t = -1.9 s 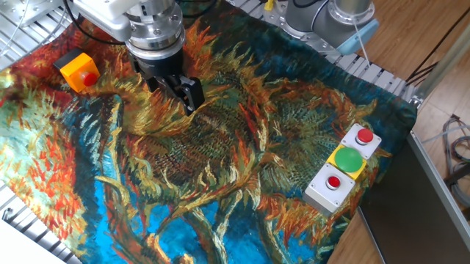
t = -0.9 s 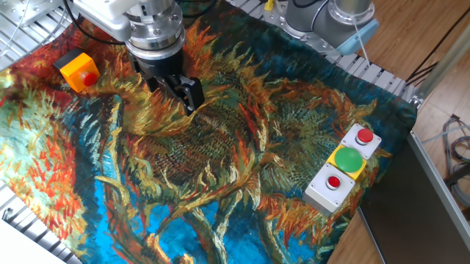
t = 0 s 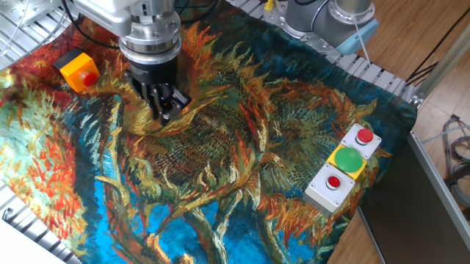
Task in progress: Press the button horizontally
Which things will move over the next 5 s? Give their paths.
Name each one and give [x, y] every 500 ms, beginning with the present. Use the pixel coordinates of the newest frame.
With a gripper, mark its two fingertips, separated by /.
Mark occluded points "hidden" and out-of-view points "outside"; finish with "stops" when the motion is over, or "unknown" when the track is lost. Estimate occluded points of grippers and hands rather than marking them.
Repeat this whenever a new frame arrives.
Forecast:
gripper: [164, 119]/[163, 118] [163, 120]/[163, 120] [159, 111]/[158, 111] [155, 106]/[155, 106] [147, 98]/[145, 97] [138, 93]/[135, 91] [134, 94]/[124, 90] [131, 88]/[116, 81] [125, 88]/[124, 87] [117, 84]/[117, 84] [117, 84]/[116, 84]

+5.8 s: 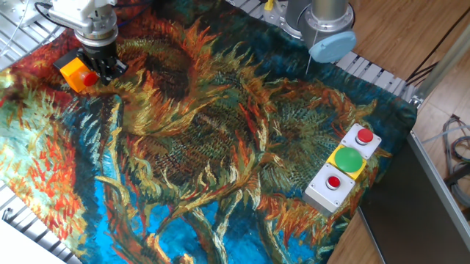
gripper: [107, 84]/[107, 83] [107, 85]/[107, 85] [99, 83]/[99, 83] [96, 86]/[95, 86] [99, 87]/[99, 87] [96, 87]/[95, 87] [91, 83]/[90, 83] [88, 81]/[88, 81] [96, 86]/[95, 86] [112, 93]/[112, 93] [124, 101]/[124, 101]

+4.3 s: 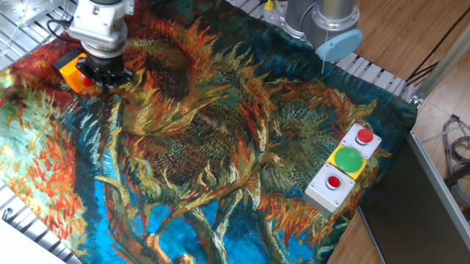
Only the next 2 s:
gripper: [106, 91]/[105, 91] [117, 95]/[117, 94] [135, 110]/[134, 110] [151, 117]/[150, 117] [175, 135]/[175, 135]

